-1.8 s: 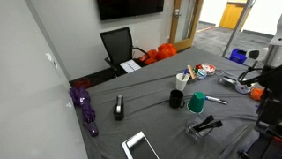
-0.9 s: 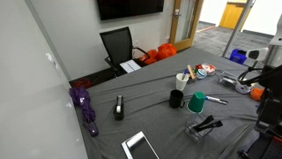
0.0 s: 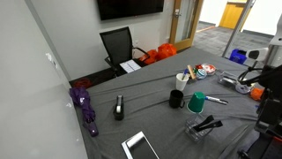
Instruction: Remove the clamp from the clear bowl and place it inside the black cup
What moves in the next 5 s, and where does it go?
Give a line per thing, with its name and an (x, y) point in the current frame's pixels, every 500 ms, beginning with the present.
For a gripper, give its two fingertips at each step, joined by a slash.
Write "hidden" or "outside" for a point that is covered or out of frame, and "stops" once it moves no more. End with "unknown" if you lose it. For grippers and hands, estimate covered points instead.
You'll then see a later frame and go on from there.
black robot gripper: (258, 126)/(262, 132) (257, 125)/(260, 131) (245, 112)/(245, 124) (229, 111)/(235, 120) (213, 111)/(226, 117) (205, 112)/(221, 115) (202, 112)/(218, 113) (200, 111)/(216, 112) (200, 111)/(216, 113) (200, 112)/(217, 113) (201, 112)/(218, 115)

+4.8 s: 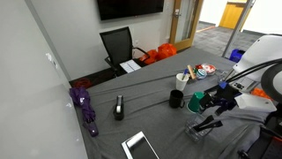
black robot gripper: (200, 112)/(217, 114) (202, 114)/(218, 116) (203, 115)/(220, 117) (204, 115)/(219, 117) (206, 115)/(218, 117) (208, 116)/(213, 118) (209, 117)/(211, 118) (209, 116)/(211, 117) (205, 116)/(208, 117) (203, 116)/(205, 117) (202, 116)/(205, 117)

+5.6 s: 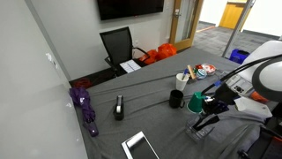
black tongs (clamp): (204, 122) (199, 116) (198, 105) (198, 94) (196, 84) (192, 83) (187, 82) (185, 85) (183, 89) (181, 91) (180, 93)
black robot gripper: (202, 116)/(204, 117) (198, 109)/(200, 110) (198, 96)/(201, 97) (199, 82)/(201, 84) (198, 71)/(201, 72) (192, 71)/(195, 72) (186, 71)/(189, 72) (184, 74)/(186, 75) (181, 77)/(184, 78) (181, 77)/(185, 80) (183, 73)/(192, 79)

